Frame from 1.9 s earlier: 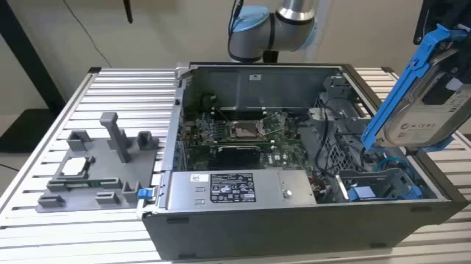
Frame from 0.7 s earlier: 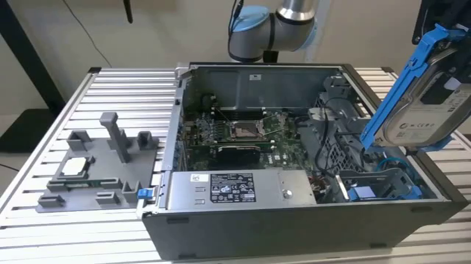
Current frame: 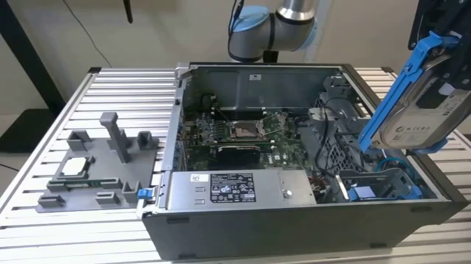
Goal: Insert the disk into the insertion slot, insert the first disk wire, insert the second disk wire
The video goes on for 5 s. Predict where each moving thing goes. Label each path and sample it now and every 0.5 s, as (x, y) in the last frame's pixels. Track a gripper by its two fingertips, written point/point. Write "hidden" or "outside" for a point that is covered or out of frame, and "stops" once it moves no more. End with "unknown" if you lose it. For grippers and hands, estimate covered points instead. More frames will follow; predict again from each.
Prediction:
hard disk in blue caddy: (432, 98) (431, 102) (430, 106) (429, 107) (429, 108) (427, 110) (425, 112) (423, 115) (421, 118) (418, 122) (415, 126)
gripper: (416, 101)/(416, 101) (415, 107)/(415, 107) (414, 109)/(414, 109) (413, 110)/(413, 110) (413, 111)/(413, 111) (411, 112)/(411, 112) (410, 114)/(410, 114) (408, 117)/(408, 117) (405, 121)/(405, 121) (402, 125)/(402, 125) (400, 129)/(400, 129)

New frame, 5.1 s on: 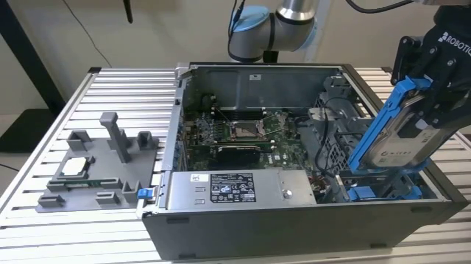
hard disk in blue caddy: (414, 127) (413, 129) (410, 131) (408, 134) (406, 137) (404, 140) (402, 143) (400, 145) (396, 149) (394, 152) (388, 160)
gripper: (400, 130)/(400, 130) (398, 133)/(398, 133) (396, 135)/(396, 135) (394, 138)/(394, 138) (392, 140)/(392, 140) (391, 143)/(391, 143) (389, 146)/(389, 146) (388, 148)/(388, 148) (385, 152)/(385, 152) (383, 154)/(383, 154) (372, 128)/(405, 173)

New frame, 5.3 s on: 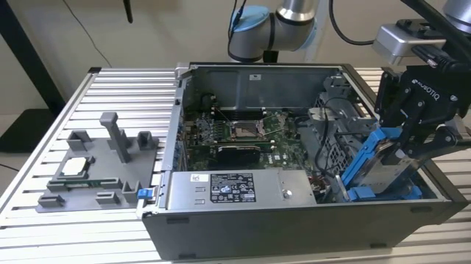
hard disk in blue caddy: (383, 166) (383, 166) (383, 166) (383, 165) (382, 165) (382, 164) (376, 173) (369, 184) (363, 194) (358, 201) (358, 201)
gripper: (372, 128)/(405, 173) (372, 128)/(405, 174) (372, 128)/(405, 174) (371, 129)/(404, 174) (371, 127)/(402, 173) (380, 153)/(380, 153) (381, 151)/(381, 151) (377, 142)/(388, 158) (372, 122)/(404, 168) (368, 116)/(399, 162) (364, 112)/(392, 157)

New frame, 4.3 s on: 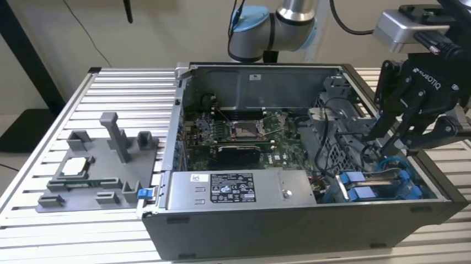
gripper: (372, 119)/(404, 164) (365, 113)/(393, 158) (365, 111)/(393, 156) (366, 111)/(394, 156) (366, 111)/(394, 156) (364, 113)/(392, 158) (363, 115)/(389, 159) (364, 121)/(379, 150) (368, 137)/(368, 137) stops

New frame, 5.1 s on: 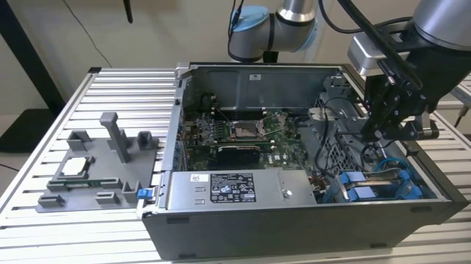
black disk wire: (350, 135) (350, 135) (350, 135) (352, 135) (353, 135) (354, 135) (355, 135) (356, 135) (358, 135) (361, 137) (362, 138)
gripper: (369, 137)/(369, 137) (369, 137)/(369, 137) (370, 138)/(370, 138) (377, 141)/(377, 141) (379, 142)/(379, 142) (379, 142)/(379, 142) (379, 142)/(379, 142) (380, 142)/(380, 142) (382, 144)/(382, 144) (387, 151)/(387, 151) (388, 157)/(388, 157)

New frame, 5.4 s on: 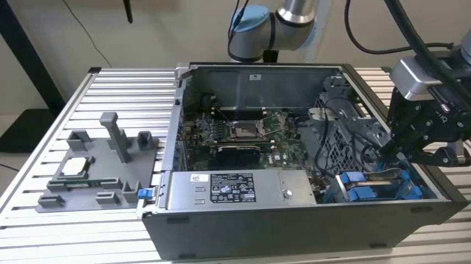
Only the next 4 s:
gripper: (389, 157)/(389, 157) (389, 160)/(389, 160) (389, 165)/(389, 165) (392, 168)/(392, 168) (391, 170)/(391, 170) stops

